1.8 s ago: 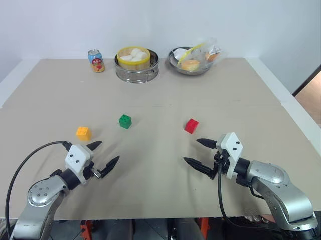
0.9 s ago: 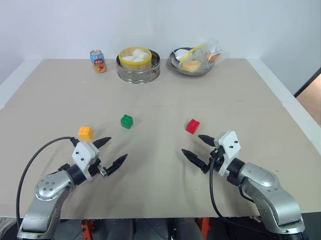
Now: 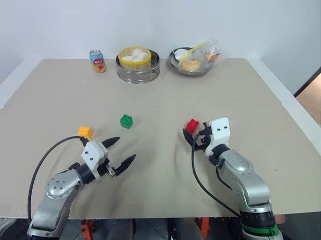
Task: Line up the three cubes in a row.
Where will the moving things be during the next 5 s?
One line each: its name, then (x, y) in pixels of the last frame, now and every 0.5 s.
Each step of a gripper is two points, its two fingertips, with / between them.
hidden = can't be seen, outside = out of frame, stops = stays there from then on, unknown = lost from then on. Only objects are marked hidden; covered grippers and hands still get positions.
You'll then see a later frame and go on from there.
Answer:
red cube: (192, 126) (192, 126) (192, 125) (191, 124) (176, 132) (166, 138) (167, 141) (164, 147) (161, 151) stops
left gripper: (120, 137)/(136, 154) (124, 138)/(140, 155) (130, 140)/(145, 159) (133, 141)/(146, 162) (130, 147)/(142, 168) (126, 152)/(138, 174) (123, 153)/(136, 174) (123, 152)/(137, 174) (124, 152)/(137, 173) (124, 149)/(138, 170) (124, 146)/(138, 167)
right gripper: (203, 122)/(183, 128) (202, 123)/(181, 127) (198, 122)/(182, 125) (197, 121)/(183, 124) (178, 128)/(167, 136) (167, 133)/(157, 143) (169, 136)/(159, 145) (165, 141)/(155, 151) (161, 145)/(152, 156) (164, 143)/(154, 157) (167, 140)/(155, 158)

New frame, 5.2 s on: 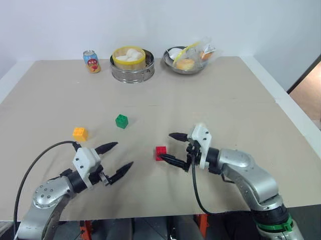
green cube: (122, 121) (122, 121) (122, 121) (122, 121) (122, 121) (124, 119) (127, 155) (134, 151) (135, 152) (133, 152) (131, 152)
left gripper: (118, 143)/(134, 161) (105, 130)/(123, 141) (108, 126)/(126, 134) (111, 120)/(129, 128) (115, 117)/(132, 123) (119, 116)/(132, 120) (127, 149)/(135, 160) (136, 146)/(140, 158) (138, 147)/(141, 159) (135, 146)/(139, 158) (137, 144)/(137, 166)
right gripper: (169, 134)/(157, 155) (155, 129)/(147, 152) (149, 126)/(142, 150) (147, 124)/(140, 148) (149, 124)/(142, 148) (152, 127)/(145, 151) (155, 131)/(148, 155) (155, 133)/(149, 158) stops

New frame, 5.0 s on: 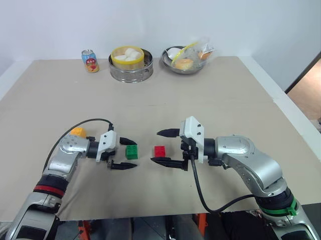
yellow cube: (78, 134) (78, 133) (79, 133) (78, 134) (79, 134) (98, 145) (106, 153) stops
left gripper: (137, 144)/(137, 166) (107, 135)/(117, 148) (77, 125)/(96, 130) (67, 123)/(89, 124) (70, 128)/(87, 128) (96, 140)/(107, 148) (108, 147)/(113, 158) (112, 148)/(116, 160) (111, 145)/(115, 159) (99, 136)/(107, 155) (74, 124)/(94, 135)
right gripper: (156, 134)/(150, 158) (155, 132)/(149, 157) (153, 130)/(148, 155) (153, 129)/(148, 154) (154, 131)/(149, 155) (155, 130)/(150, 154) (154, 130)/(149, 155) (157, 132)/(152, 157) (158, 132)/(152, 158) (161, 133)/(154, 157) (171, 131)/(160, 151)

